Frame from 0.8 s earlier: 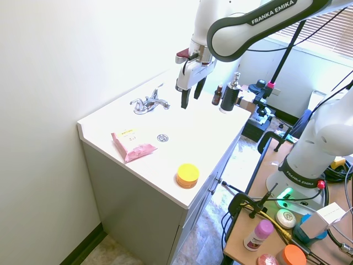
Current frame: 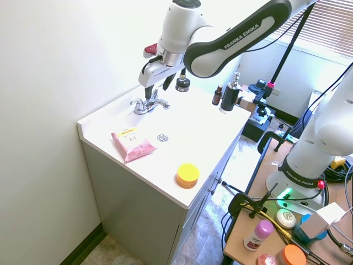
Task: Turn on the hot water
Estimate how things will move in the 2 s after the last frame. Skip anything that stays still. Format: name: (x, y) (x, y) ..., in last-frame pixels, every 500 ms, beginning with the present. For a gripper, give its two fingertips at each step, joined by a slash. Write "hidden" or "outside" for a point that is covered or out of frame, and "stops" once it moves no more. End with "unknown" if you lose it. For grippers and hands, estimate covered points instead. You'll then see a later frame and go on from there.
robot gripper: (148, 100)/(164, 90) (143, 102)/(159, 92) (138, 104)/(154, 95) (135, 106)/(150, 96) (147, 104)/(162, 92)

